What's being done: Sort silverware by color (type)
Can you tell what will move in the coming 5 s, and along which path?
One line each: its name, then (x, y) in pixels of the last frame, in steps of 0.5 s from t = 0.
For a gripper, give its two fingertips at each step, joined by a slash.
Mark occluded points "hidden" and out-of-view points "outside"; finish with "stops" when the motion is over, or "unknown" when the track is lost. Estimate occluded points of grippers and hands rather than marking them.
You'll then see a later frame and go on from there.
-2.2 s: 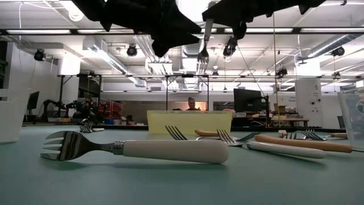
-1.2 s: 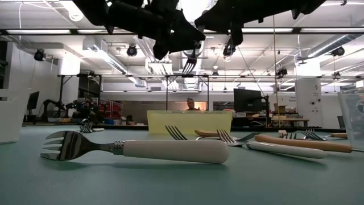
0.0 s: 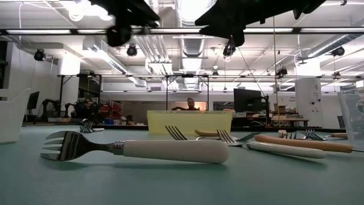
white-handled fork: (152, 17) hidden (14, 44) (5, 70) (6, 83) hidden hidden hidden hidden hidden hidden
robot's left gripper: (155, 23)/(155, 22) outside outside outside outside outside outside outside outside outside (39, 52)/(38, 46)
robot's right gripper: (195, 25)/(199, 33) (195, 31)/(200, 37) (196, 35)/(201, 41) (196, 36)/(201, 41) (196, 36)/(201, 41) (197, 36)/(201, 41) (196, 36)/(201, 41) (196, 36)/(201, 41) (196, 36)/(201, 41) (196, 36)/(201, 41) (198, 42)/(202, 47)

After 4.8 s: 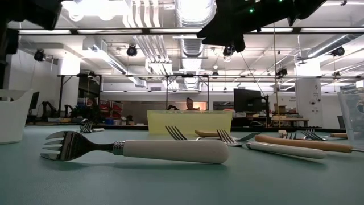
wooden-handled fork: (226, 136) (226, 136) (226, 136) (226, 136) (226, 136) (226, 136) (226, 136) (225, 135) (223, 135) (221, 135) (194, 104)
robot's left gripper: outside (75, 48)/(74, 44) (112, 35)/(111, 33) (119, 24)/(118, 23) (108, 7)/(107, 6) (105, 13)/(104, 12) stops
robot's right gripper: (197, 37)/(201, 43) (199, 44)/(202, 48) (200, 49)/(203, 53) (194, 66)/(197, 68) (197, 84)/(201, 85) (210, 104)/(214, 104) (208, 119)/(218, 119) (211, 137)/(220, 135) (211, 139)/(214, 138) (208, 134)/(210, 134) (186, 104)/(188, 104)

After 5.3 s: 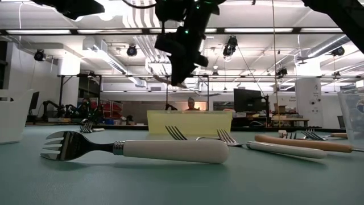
wooden-handled fork: (177, 85) (179, 83) (181, 95) (181, 106) hidden hidden hidden hidden hidden hidden hidden
robot's right gripper: (175, 84)/(177, 84) (176, 81)/(177, 82) (181, 94)/(182, 94) (181, 108)/(181, 108) (182, 118)/(182, 118) (183, 125)/(183, 124) (183, 125)/(183, 124) (182, 120)/(183, 119) (188, 115)/(188, 115) (186, 118)/(186, 118) (192, 126)/(192, 126)

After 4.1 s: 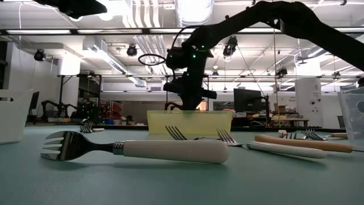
robot's right gripper: (188, 116)/(188, 116) (187, 119)/(187, 119) (192, 126)/(192, 126) (198, 126)/(198, 126) (196, 130)/(196, 130) (189, 128)/(189, 128) (174, 123)/(174, 123) (190, 125)/(190, 125) (194, 129)/(194, 129) (200, 129)/(200, 129) (182, 118)/(182, 118)

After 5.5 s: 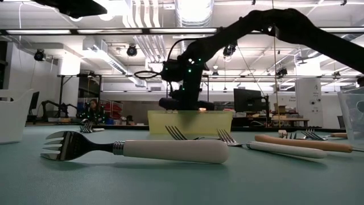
robot's left gripper: (107, 13)/(106, 12) (107, 13)/(106, 12) (107, 13)/(106, 12) (108, 11)/(107, 10) (112, 27)/(112, 25) (119, 43)/(119, 40) (128, 46)/(129, 43) stops
robot's right gripper: (185, 128)/(185, 128) (187, 128)/(187, 128) (192, 127)/(192, 127) (187, 98)/(187, 98) (180, 60)/(180, 60) (203, 53)/(203, 53) (236, 69)/(236, 69) (248, 68)/(248, 68) (254, 79)/(254, 79) (223, 76)/(223, 76) (202, 87)/(202, 87)

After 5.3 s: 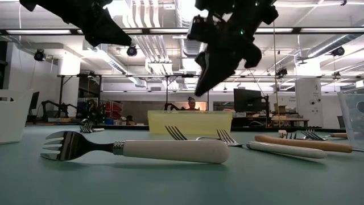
wooden-handled fork: (200, 137) (200, 137) (203, 137) (205, 137) (205, 137) (205, 137) (198, 137) (197, 131) (196, 115) (193, 85) (207, 56)
robot's left gripper: (130, 44)/(130, 42) (131, 43)/(131, 41) (131, 44)/(131, 42) (133, 47)/(133, 45) (134, 49)/(134, 48) (134, 49)/(134, 48) (134, 49)/(134, 48) (134, 49)/(134, 48) (131, 29)/(131, 27) (120, 22)/(120, 21) (119, 25)/(119, 25)
robot's right gripper: (197, 98)/(197, 98) (201, 134)/(201, 134) (203, 137)/(200, 135) (200, 123)/(196, 124) (205, 127)/(200, 128) (209, 145)/(203, 145) (199, 143)/(198, 142) (195, 141)/(195, 141) (185, 117)/(185, 117) (180, 88)/(180, 88) (192, 58)/(192, 58)

